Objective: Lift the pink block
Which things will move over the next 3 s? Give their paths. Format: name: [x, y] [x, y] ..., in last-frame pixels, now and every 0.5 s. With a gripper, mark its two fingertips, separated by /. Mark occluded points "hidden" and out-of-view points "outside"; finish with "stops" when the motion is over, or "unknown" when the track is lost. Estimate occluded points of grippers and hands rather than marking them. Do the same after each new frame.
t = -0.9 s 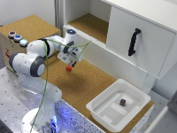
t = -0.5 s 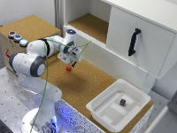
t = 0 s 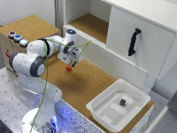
pinkish-red block: [69, 68] [69, 68] [69, 68] [69, 68] [69, 66] [69, 64] [69, 63]
gripper: [75, 62]/[68, 58] [74, 63]/[67, 58] [70, 65]/[63, 61] [71, 68]/[64, 64] [72, 68]/[65, 64] [71, 66]/[68, 64] [72, 55]/[70, 54]

